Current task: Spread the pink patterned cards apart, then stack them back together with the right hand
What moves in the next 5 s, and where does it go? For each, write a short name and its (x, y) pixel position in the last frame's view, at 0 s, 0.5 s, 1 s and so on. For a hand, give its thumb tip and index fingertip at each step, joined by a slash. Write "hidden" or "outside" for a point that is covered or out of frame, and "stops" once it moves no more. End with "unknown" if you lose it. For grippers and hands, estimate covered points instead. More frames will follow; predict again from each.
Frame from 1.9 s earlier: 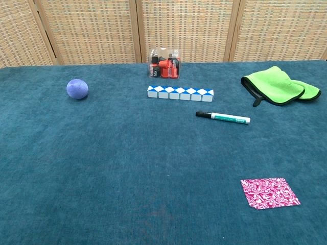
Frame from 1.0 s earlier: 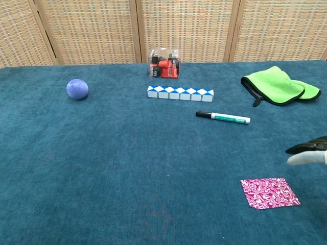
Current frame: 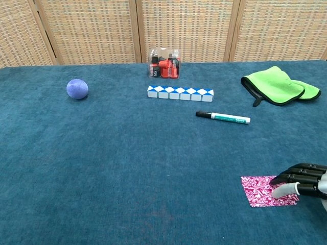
pink patterned card: (270, 190) (269, 168) (272, 149) stops
pink patterned card: (269, 191) (269, 191) (269, 191) (269, 191) (270, 190) (289, 187) (289, 187) (290, 184) (305, 179) (314, 176) (314, 176)
right robot hand: (326, 220)/(272, 195) (326, 203)/(269, 174) (320, 173)/(269, 148) (323, 205)/(260, 175) (326, 224)/(262, 195) (326, 219)/(295, 193) (326, 211)/(301, 181) (326, 214)/(294, 187) (326, 211)/(305, 186) (326, 198)/(302, 156) (312, 201)/(272, 155)

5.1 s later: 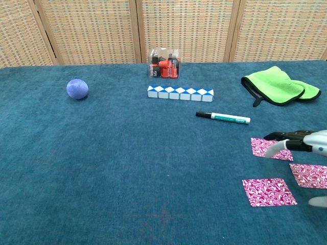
pink patterned card: (269, 192) (269, 192) (269, 192) (269, 192) (269, 192) (268, 188) (267, 176) (269, 152) (273, 145) (276, 145) (279, 146)
right robot hand: (309, 202)/(266, 156) (281, 211)/(249, 173) (275, 203)/(247, 174) (276, 207)/(248, 177) (276, 207)/(248, 177) (274, 203)/(248, 174) (272, 190)/(249, 161) (272, 164)/(255, 140) (275, 149)/(271, 138) (278, 149)/(275, 139) (281, 152)/(274, 137)

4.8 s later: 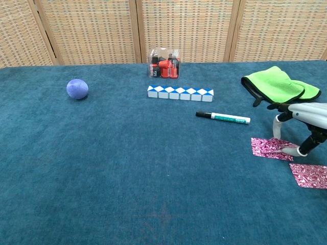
pink patterned card: (279, 145) (279, 146) (279, 147) (279, 148) (279, 148) (279, 148) (282, 147) (285, 146) (283, 148) (282, 151) (283, 151)
right robot hand: (282, 150)/(277, 139) (281, 154)/(269, 133) (283, 157)/(264, 126) (297, 160)/(274, 120) (323, 177)/(300, 141) (323, 191)/(299, 156) (322, 193)/(301, 161) (321, 193)/(302, 163) (320, 191)/(304, 163) (320, 187)/(306, 163) (323, 183)/(309, 161)

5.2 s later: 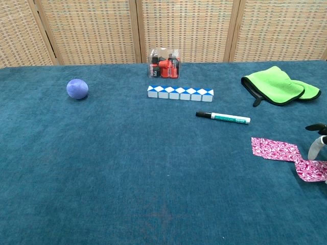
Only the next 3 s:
pink patterned card: (318, 171) (302, 152) (276, 142) (276, 144) (279, 150) stops
right robot hand: (325, 182)/(311, 160) (306, 161)/(293, 140) (279, 150)/(270, 131) (278, 152)/(270, 134) (280, 158)/(275, 139) (279, 156)/(270, 134) (278, 156)/(267, 130)

